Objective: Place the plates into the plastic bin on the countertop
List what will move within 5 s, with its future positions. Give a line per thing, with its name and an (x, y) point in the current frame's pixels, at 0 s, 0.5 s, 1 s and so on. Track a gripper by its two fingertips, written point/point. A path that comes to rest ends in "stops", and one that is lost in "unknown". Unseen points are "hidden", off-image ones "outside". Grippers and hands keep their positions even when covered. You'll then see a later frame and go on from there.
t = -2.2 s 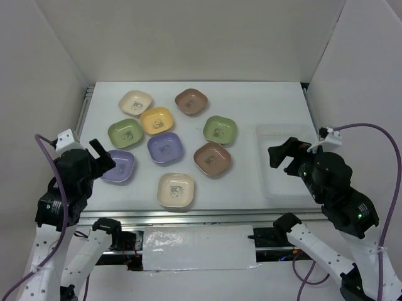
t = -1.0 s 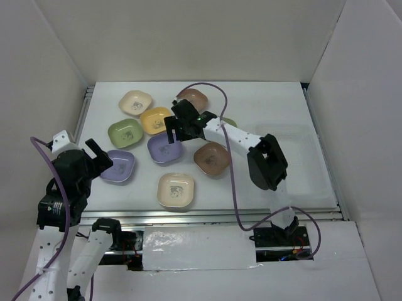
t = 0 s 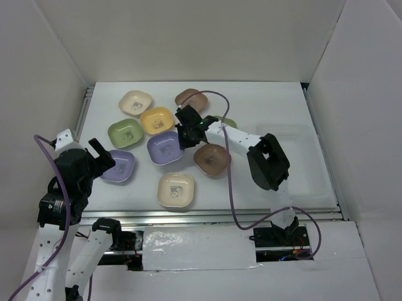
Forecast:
purple square plate: (165, 148) (228, 131) (286, 147) (278, 154) (278, 154) (278, 154) (278, 154) (278, 154) hidden hidden hidden
cream square plate: (176, 190) (176, 190) (176, 190) (176, 190) (176, 188) (174, 178) (188, 161) (258, 145) (284, 148) (278, 153) (278, 153)
robot's left gripper: (86, 164)/(109, 152) (89, 163)/(111, 151) (110, 162)/(132, 155) (135, 180)/(155, 173) (150, 190)/(161, 188) (158, 182)/(158, 182) (150, 177)/(157, 176) (142, 167)/(164, 161) (168, 163)/(189, 160) (181, 164)/(200, 160) (193, 160)/(193, 160)
robot's right gripper: (182, 146)/(182, 146) (274, 140)/(274, 140) (290, 163)/(290, 163) (277, 138)/(285, 158) (242, 137)/(259, 148) (193, 174)/(214, 170) (189, 173)/(189, 173) (282, 152)/(282, 152) (286, 165)/(286, 165) (283, 135)/(292, 155) (266, 135)/(279, 150)

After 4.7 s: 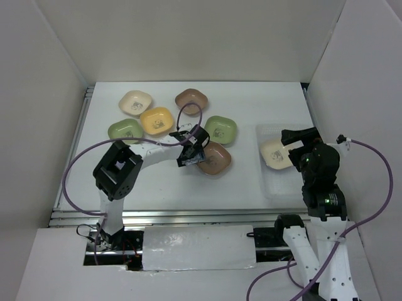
brown square plate: (212, 158) (207, 167) (202, 156) (279, 142) (279, 151) stops
green square plate: (220, 130) (221, 127) (221, 127) (221, 127) (221, 127) (221, 127) (220, 129) (213, 140) (210, 148) (254, 138) (277, 147)
robot's left gripper: (186, 164)/(200, 161) (189, 165)/(189, 165) (175, 155)/(190, 155) (167, 145)/(188, 139) (187, 144)/(206, 139) (202, 136)/(220, 130) (202, 138)/(206, 136) (194, 150)/(194, 150) (192, 150)/(192, 150) (154, 145)/(175, 138) (97, 170)/(113, 154)
robot's right gripper: (284, 130)/(294, 149) (231, 147)/(249, 154) (217, 156)/(217, 156) (286, 156)/(286, 156) (286, 155)/(291, 174) (288, 138)/(296, 157) (285, 138)/(296, 155) (243, 144)/(259, 153) (218, 156)/(228, 160) (265, 142)/(266, 143) (285, 156)/(287, 159)

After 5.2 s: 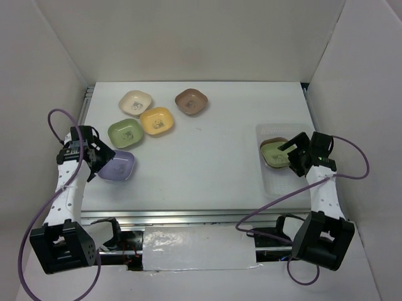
purple square plate: (116, 166) (116, 166) (119, 166) (148, 167) (178, 160) (218, 153) (283, 147) (280, 151) stops
green square plate: (126, 133) (126, 133) (126, 133) (126, 133) (126, 133) (126, 133) (126, 133) (126, 133) (125, 134) (126, 143) (181, 142)
robot's left gripper: (95, 174)/(110, 158) (94, 182)/(108, 165) (109, 190)/(117, 178) (135, 178)/(135, 178) (163, 165)/(163, 165) (136, 155)/(155, 145) (117, 151)/(133, 138) (111, 150)/(126, 137) (113, 149)/(120, 142) (117, 156)/(117, 156) (164, 151)/(164, 151)
robot's right gripper: (280, 148)/(290, 165) (279, 135)/(293, 151) (252, 141)/(267, 151) (210, 156)/(228, 156) (191, 160)/(207, 158) (247, 150)/(247, 150) (295, 162)/(295, 163) (285, 139)/(293, 158) (277, 136)/(287, 152) (219, 140)/(235, 147) (191, 141)/(203, 143)

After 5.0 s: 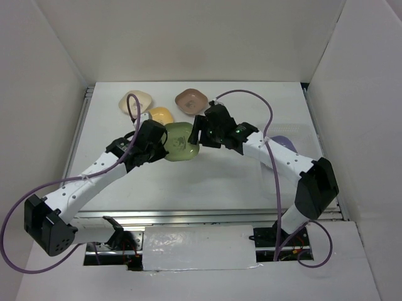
green square plate: (180, 142) (221, 140) (291, 144) (279, 151) (279, 151) hidden (279, 151) (279, 151) (279, 151) hidden hidden
yellow square plate: (156, 120) (156, 120) (156, 120) (156, 120) (158, 122) (165, 135) (202, 141) (267, 136) (279, 150) stops
robot's left gripper: (163, 152)/(163, 152) (136, 143)/(155, 132) (135, 146)/(151, 134) (136, 143)/(151, 131) (138, 137)/(149, 128) (154, 145)/(154, 145) (174, 150)/(179, 149) (148, 137)/(168, 129) (160, 118)/(178, 110) (166, 122)/(181, 114) (168, 113)/(181, 104)
robot's right gripper: (189, 140)/(204, 142) (248, 147)/(248, 147) (296, 160)/(296, 160) (287, 139)/(295, 159) (287, 132)/(297, 152) (231, 137)/(248, 148) (208, 139)/(208, 139) (281, 148)/(281, 148) (291, 142)/(299, 162) (289, 136)/(298, 155) (278, 139)/(291, 156)

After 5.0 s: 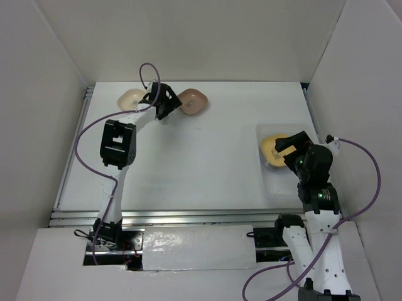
brown square plate: (192, 102) (192, 106) (211, 145) (216, 152) (283, 134) (280, 150) stops
cream square plate: (134, 102) (134, 102) (134, 102) (134, 102) (134, 102) (134, 102) (134, 102) (135, 102) (140, 115) (169, 127) (200, 140)
robot's left gripper: (167, 114)/(180, 105) (179, 111)/(179, 111) (197, 141)/(197, 141) (176, 145)/(196, 145) (122, 131)/(141, 120) (107, 122)/(123, 108) (118, 129)/(129, 115) (122, 120)/(128, 106) (131, 124)/(131, 124) (185, 133)/(185, 133) (187, 143)/(187, 143)
robot's right gripper: (278, 139)/(291, 156) (271, 142)/(285, 156) (217, 145)/(236, 148) (223, 152)/(223, 152) (301, 145)/(301, 145) (294, 138)/(306, 157) (277, 135)/(291, 150) (272, 138)/(286, 152) (235, 139)/(253, 144) (212, 132)/(229, 133) (223, 139)/(223, 139)

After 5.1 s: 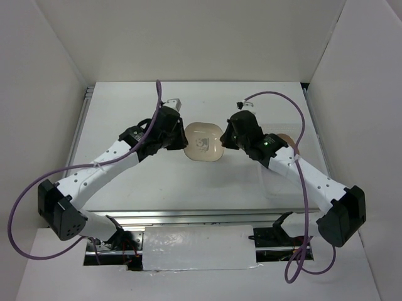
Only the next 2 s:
cream square plate: (204, 142) (269, 140) (280, 149) stops
robot's left gripper: (184, 142)/(188, 142) (150, 135)/(170, 127) (148, 141)/(168, 135) (126, 136)/(151, 131) (76, 170)/(99, 159)
robot's right gripper: (223, 138)/(223, 138) (288, 150)/(288, 150) (295, 145)/(305, 165) (287, 130)/(307, 143) (305, 178)/(329, 182)

